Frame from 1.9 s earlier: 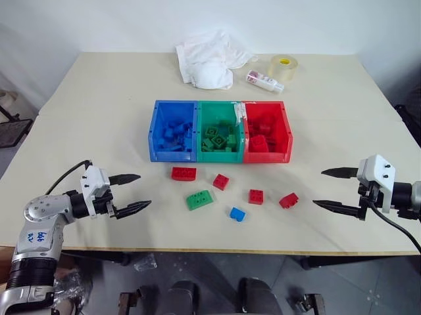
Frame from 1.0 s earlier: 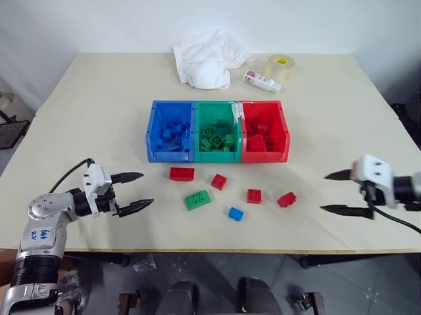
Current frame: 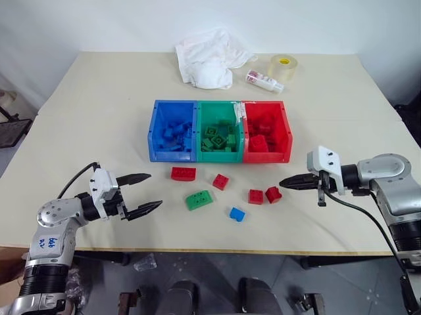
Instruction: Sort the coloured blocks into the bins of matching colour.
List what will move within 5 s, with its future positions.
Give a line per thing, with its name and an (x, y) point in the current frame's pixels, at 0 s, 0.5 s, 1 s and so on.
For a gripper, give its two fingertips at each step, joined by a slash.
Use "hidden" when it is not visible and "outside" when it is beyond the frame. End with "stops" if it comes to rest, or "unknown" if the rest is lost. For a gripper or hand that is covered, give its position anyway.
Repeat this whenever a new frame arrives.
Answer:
small red block: (273, 194) (273, 194) (273, 193) (269, 152) (259, 130) stops
small red block: (256, 197) (256, 197) (256, 197) (254, 196) (251, 196) (253, 196) (255, 197) (254, 196) (255, 151) (249, 125) (252, 127)
left gripper: (151, 175)/(162, 201) (152, 173)/(163, 199) (154, 173)/(165, 198) (155, 171)/(166, 196) (158, 171)/(169, 196) (155, 172)/(165, 198) (152, 173)/(163, 199) (154, 176)/(165, 201) (156, 174)/(167, 200) stops
right gripper: (279, 183)/(280, 185) (277, 182)/(277, 202) (268, 185)/(267, 202) (266, 145)/(262, 161) (262, 116)/(251, 139) (303, 172)/(298, 201) (276, 182)/(274, 211) (255, 187)/(254, 204) (261, 138)/(253, 157) (272, 121)/(261, 146) (289, 155)/(283, 183)

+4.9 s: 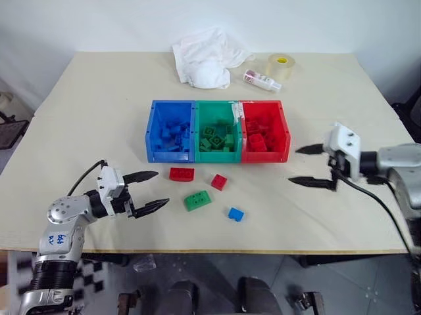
small blue block: (236, 215) (236, 215) (236, 215) (233, 206) (215, 169) (181, 132) (159, 144) (163, 142) (167, 141) stops
small red block: (219, 182) (219, 182) (219, 182) (219, 182) (217, 182) (212, 183) (210, 183) (213, 182) (216, 182) (219, 182) (217, 176)
long red block: (182, 175) (182, 175) (182, 175) (182, 175) (179, 175) (174, 176) (172, 177) (176, 176) (179, 175) stops
left gripper: (159, 173)/(170, 199) (158, 175)/(169, 202) (157, 177)/(168, 205) (156, 179)/(167, 207) (154, 178)/(166, 205) (154, 174)/(167, 201) (155, 173)/(168, 199) (154, 175)/(166, 201) (150, 176)/(163, 202) stops
right gripper: (295, 152)/(287, 179) (268, 171)/(264, 198) (242, 190)/(241, 217) (230, 195)/(230, 214) (215, 163)/(212, 175) (185, 112)/(178, 129) (170, 99)/(159, 124) (244, 147)/(243, 175) (260, 163)/(259, 190) (239, 170)/(236, 194) (219, 167)/(215, 185)

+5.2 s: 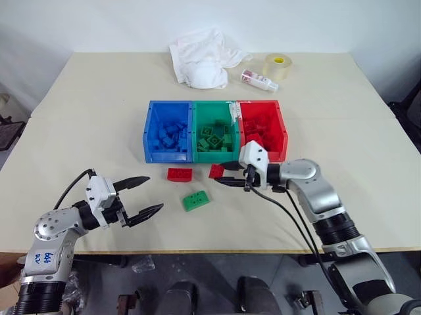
small red block: (260, 129) (257, 128) (262, 129) (261, 129) (264, 129) (266, 129) (269, 130) (267, 129) stops
small red block: (249, 126) (247, 125) (251, 125) (251, 125) (254, 125) stops
small blue block: (168, 142) (165, 142) (169, 141) (169, 141) (173, 140) (174, 140) (178, 140) hidden hidden (173, 140) (174, 140)
small red block: (216, 172) (261, 121) (260, 146) (260, 146) (263, 147) stops
long green block: (196, 201) (194, 201) (197, 201) (197, 201) (200, 200) (201, 199) (208, 199) (228, 127) (212, 138) stops
long red block: (180, 175) (178, 175) (181, 175) (181, 174) (184, 174) stops
left gripper: (150, 178)/(164, 204) (158, 171)/(170, 197) (159, 175)/(170, 201) (156, 192)/(165, 222) (158, 206)/(166, 239) (191, 191)/(199, 219) (207, 192)/(211, 205) (222, 121)/(232, 135) (199, 133)/(212, 158) (164, 167)/(173, 195) (169, 175)/(179, 200)
right gripper: (218, 165)/(214, 179) (267, 106)/(253, 128) (265, 141)/(261, 171) (287, 173)/(289, 204) (281, 168)/(283, 200) (274, 173)/(276, 206) (278, 171)/(277, 204) (282, 169)/(278, 202) (281, 166)/(277, 199) (278, 164)/(275, 197) (275, 165)/(273, 197)

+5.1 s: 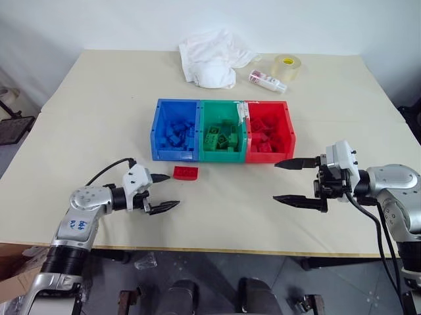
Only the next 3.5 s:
long red block: (185, 173) (192, 175) (195, 164) (195, 112) (242, 109) (268, 141) stops
left gripper: (170, 177)/(180, 201) (184, 173)/(192, 194) (191, 162)/(201, 178) (190, 112)/(204, 128) (237, 102)/(251, 120) (271, 94)/(289, 119) (205, 123)/(219, 150) (140, 154)/(153, 180)
right gripper: (274, 165)/(272, 198) (274, 165)/(272, 198) (275, 165)/(271, 198) (276, 165)/(273, 198) (282, 165)/(275, 197) (295, 165)/(284, 197) (291, 159)/(283, 190) (289, 159)/(284, 188)

